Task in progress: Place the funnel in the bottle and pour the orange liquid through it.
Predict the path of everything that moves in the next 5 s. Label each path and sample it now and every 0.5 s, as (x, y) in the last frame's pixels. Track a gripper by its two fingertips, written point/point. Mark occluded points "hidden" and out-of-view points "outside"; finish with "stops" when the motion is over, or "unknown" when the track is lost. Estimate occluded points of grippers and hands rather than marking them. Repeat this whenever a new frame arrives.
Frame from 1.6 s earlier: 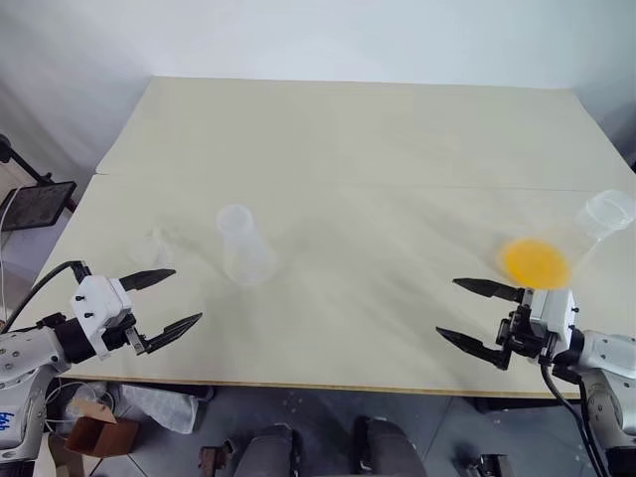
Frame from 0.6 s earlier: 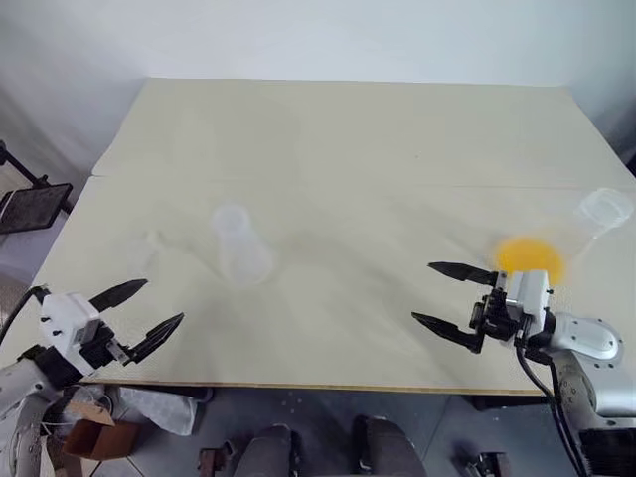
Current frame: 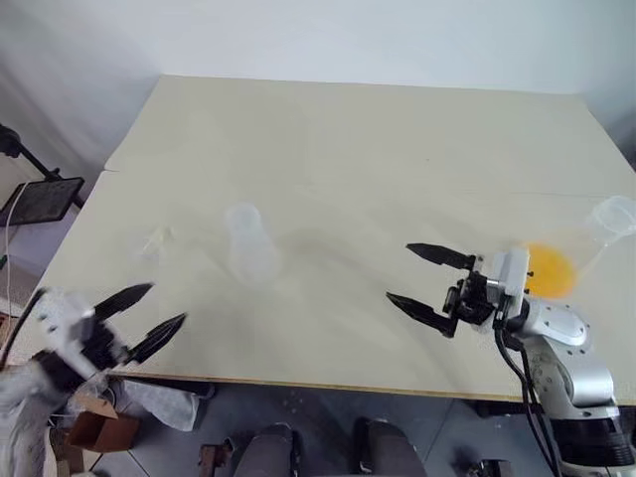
small frosted plastic flask: (245, 245) (272, 244) (299, 243) (333, 242) (380, 243) (375, 241) stops
clear plastic funnel: (150, 247) (155, 245) (161, 243) (163, 242) (153, 243) (141, 245) (141, 245) (141, 245) (141, 245) (202, 217) (279, 181)
left gripper: (154, 283)/(187, 313) (215, 257)/(240, 285) (275, 231)/(293, 256) (337, 210)/(349, 234) (378, 212)/(389, 241) (313, 219)/(327, 256) (109, 287)/(153, 302) (69, 304)/(117, 308) (136, 247)/(180, 251) (195, 217)/(228, 222) (263, 183)/(281, 191)
right gripper: (405, 245)/(386, 293) (429, 261)/(404, 305) (452, 277)/(422, 317) (476, 292)/(440, 328) (491, 297)/(447, 331) (464, 262)/(424, 301) (389, 251)/(369, 304) (374, 257)/(360, 312) (380, 258)/(364, 310) (401, 265)/(380, 314) (426, 273)/(399, 318)

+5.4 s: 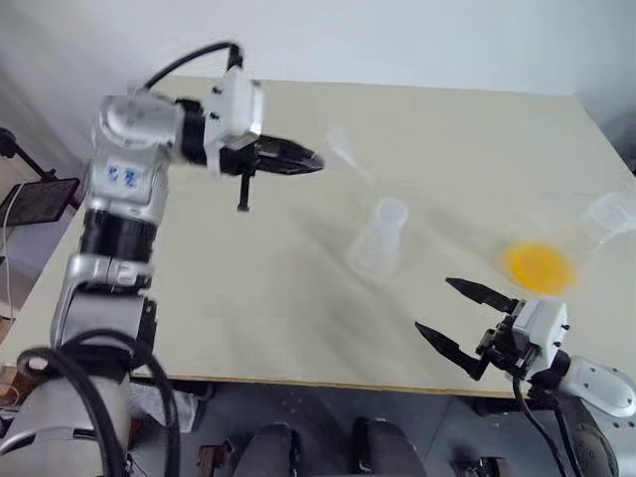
clear plastic funnel: (340, 153) (373, 179) (392, 194) (399, 203) (400, 202) (388, 202) stops
large clear conical flask: (563, 241) (563, 241) (563, 241) (563, 241) (563, 241) (563, 241) (563, 241) (563, 241) (563, 239) (530, 215) (479, 183)
left gripper: (318, 156)/(324, 166) (353, 176)/(356, 184) (374, 189)/(373, 198) (390, 175)/(374, 212) (299, 199)/(300, 246) (281, 232)/(290, 276) (288, 241)/(298, 286) (289, 245)/(301, 291) stops
right gripper: (445, 279)/(414, 322) (450, 283)/(415, 323) (451, 284)/(414, 323) (456, 281)/(416, 319) (558, 289)/(498, 314) (634, 353)/(599, 370) (634, 271)/(591, 270) (631, 234)/(576, 226) (616, 225)/(564, 214) (567, 195)/(525, 196) (499, 150)/(458, 174)

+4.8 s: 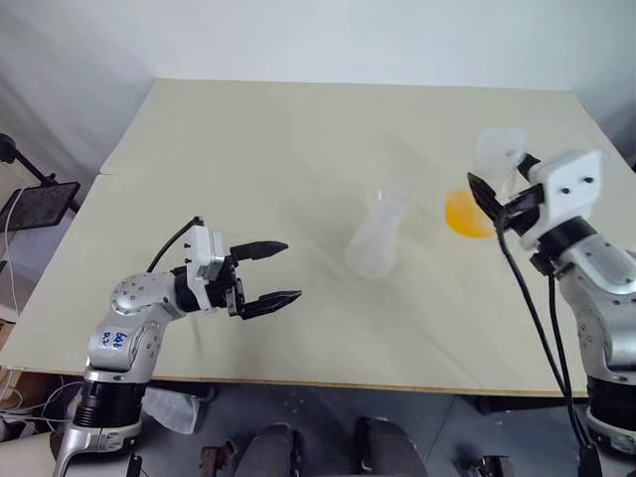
large clear conical flask: (484, 185) (472, 180) (481, 191) (512, 218) (520, 225) (509, 210) (495, 192) (478, 174) (484, 153) (477, 146) (471, 143)
left gripper: (289, 245)/(303, 292) (290, 243)/(305, 289) (291, 244)/(306, 289) (294, 241)/(308, 288) (295, 241)/(309, 288) (295, 241)/(309, 288) (295, 241)/(309, 288) (295, 241)/(309, 287) (293, 233)/(310, 278) (292, 230)/(310, 273) (292, 229)/(311, 272)
right gripper: (511, 153)/(468, 173) (481, 146)/(444, 177) (514, 163)/(472, 173) (555, 198)/(515, 193) (569, 205)/(509, 195) (550, 182)/(491, 181) (524, 155)/(473, 165) (493, 128)/(448, 155) (459, 127)/(428, 161) (427, 140)/(413, 176) (413, 149)/(408, 185)

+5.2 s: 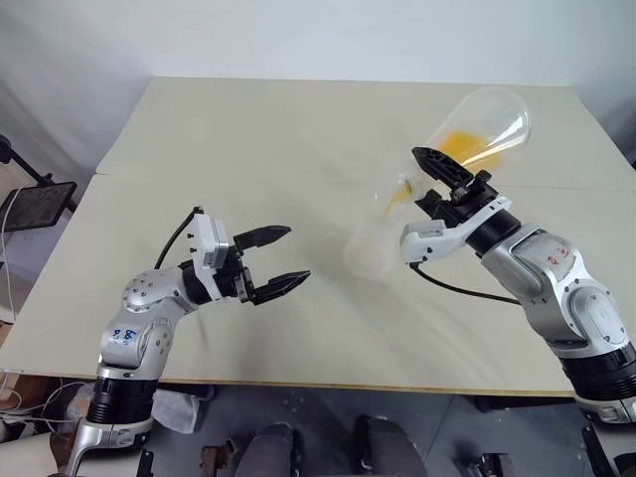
large clear conical flask: (471, 141) (475, 135) (482, 128) (484, 124) (488, 121) (492, 118) (493, 117) (494, 119) (492, 117) (491, 122) (527, 165)
right gripper: (411, 149)/(408, 185) (413, 145)/(410, 182) (418, 139)/(415, 177) (419, 136)/(416, 175) (421, 134)/(419, 173) (424, 134)/(422, 172) (424, 135)/(422, 173) (426, 136)/(423, 174) (424, 135)/(422, 173) (439, 118)/(424, 159) (561, 132)/(517, 141)

